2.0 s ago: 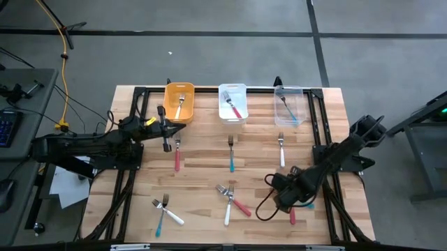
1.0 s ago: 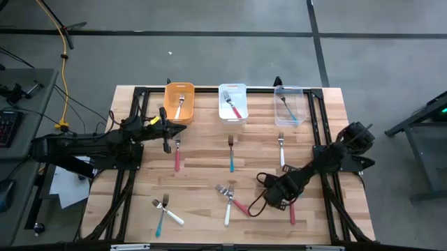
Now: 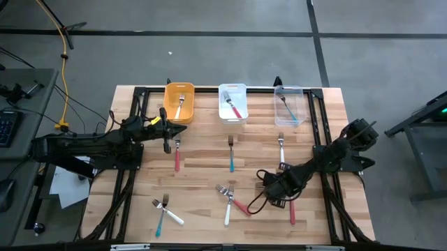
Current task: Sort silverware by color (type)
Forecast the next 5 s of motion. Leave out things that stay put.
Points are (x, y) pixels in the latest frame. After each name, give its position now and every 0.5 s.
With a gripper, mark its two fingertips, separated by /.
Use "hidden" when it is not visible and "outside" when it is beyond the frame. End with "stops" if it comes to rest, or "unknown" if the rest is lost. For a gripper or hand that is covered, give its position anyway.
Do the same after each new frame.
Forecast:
blue-handled fork: (277, 188) (277, 187) hidden (286, 112) (288, 107) (290, 105) (290, 107) (289, 108) (287, 110) stops
robot's right gripper: (275, 190)/(277, 184) (274, 187)/(275, 186) (269, 179)/(270, 179) (281, 124)/(282, 124) (286, 99)/(286, 99) (287, 103)/(287, 103) (288, 106)/(288, 106) (287, 106)/(288, 106) (285, 104)/(289, 102) (280, 100)/(280, 100) (279, 98)/(279, 98)

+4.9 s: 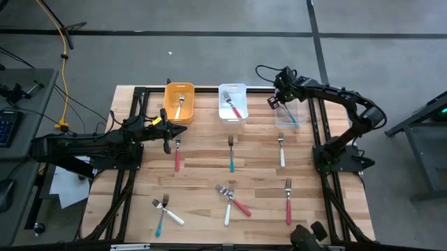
robot's left gripper: (187, 128)/(187, 128) (187, 128)/(187, 128) (187, 128)/(187, 128) (187, 131)/(187, 131) (189, 140)/(189, 140) (186, 151)/(186, 151) (184, 168)/(184, 170) (176, 185)/(174, 189) (170, 193)/(169, 197) (168, 197)/(166, 203) (167, 204)/(164, 212)
robot's right gripper: (279, 98)/(279, 98) (277, 91)/(277, 91) (270, 87)/(270, 87) (245, 108)/(245, 108) (242, 137)/(242, 137) (243, 140)/(243, 140) stops

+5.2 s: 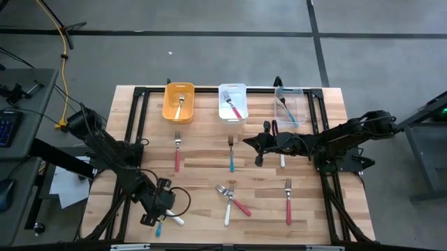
white-handled fork: (168, 212) (168, 212) (168, 212) (168, 211) (171, 203) (175, 193) (179, 183) (182, 145) (181, 110) (178, 98) (179, 99)
robot's left gripper: (166, 204)/(163, 212) (168, 205)/(165, 212) (166, 206)/(163, 212) (168, 206)/(165, 212) (168, 206)/(167, 210) (167, 207)/(167, 208) (176, 186)/(175, 187) (185, 144)/(185, 145) (179, 108)/(180, 109) (175, 100)/(176, 101) (185, 94)/(186, 94)
robot's right gripper: (243, 141)/(243, 141) (243, 141)/(243, 141) (243, 141)/(243, 141) (243, 141)/(243, 141) (243, 141)/(243, 141) (243, 141)/(243, 141) (243, 141)/(243, 141) (243, 141)/(243, 141) (243, 141)/(243, 141) (243, 141)/(243, 141) (244, 129)/(244, 129)

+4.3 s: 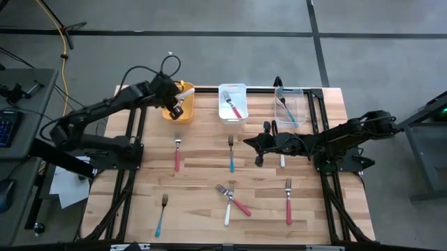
robot's left gripper: (176, 100)/(177, 101) (179, 96)/(180, 97) (188, 96)/(189, 97) (178, 100)/(179, 101) (177, 101)/(178, 102) (177, 102)/(178, 103) (176, 100)/(180, 103) (192, 96)/(193, 98) (205, 117)/(206, 119) (206, 120)/(206, 122) (205, 121)/(206, 123)
robot's right gripper: (243, 141)/(243, 141) (243, 134)/(243, 134) (245, 123)/(245, 123) (245, 123)/(245, 123) (245, 123)/(245, 123) (245, 124)/(245, 124) (246, 125)/(246, 125) (245, 123)/(245, 123) (244, 133)/(245, 130) (240, 162)/(243, 155) (229, 189)/(232, 179)

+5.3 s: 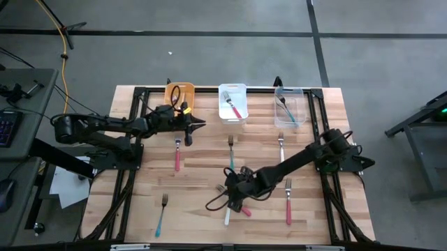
red-handled fork: (234, 200) (234, 200) (235, 196) (237, 195) (242, 167) (232, 106) (233, 103) (233, 104) (233, 105) (233, 105) hidden
robot's right gripper: (229, 195)/(232, 186) (229, 199)/(232, 191) (230, 193)/(232, 188) (231, 191)/(231, 191) (234, 159)/(234, 158) (227, 101)/(227, 101) (230, 99)/(230, 99) (229, 102)/(230, 102) (228, 100)/(229, 99) (216, 97)/(216, 97) (216, 108)/(216, 108)

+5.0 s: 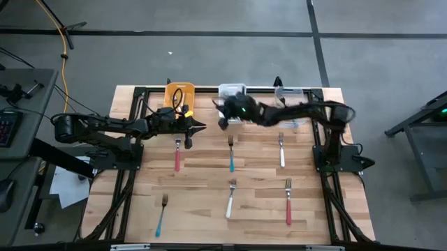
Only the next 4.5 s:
blue-handled fork: (231, 153) (231, 153) (231, 153) (231, 153) (236, 150) (255, 138) (286, 113) (290, 106) (288, 109) (288, 109)
robot's right gripper: (216, 108)/(216, 108) (251, 132)/(251, 132) (237, 148)/(239, 146) (230, 150)/(235, 146) (233, 148)/(234, 148) (247, 137)/(247, 137) (285, 106)/(285, 106) (286, 104)/(287, 104) (284, 104)/(287, 102) (268, 115)/(268, 115)

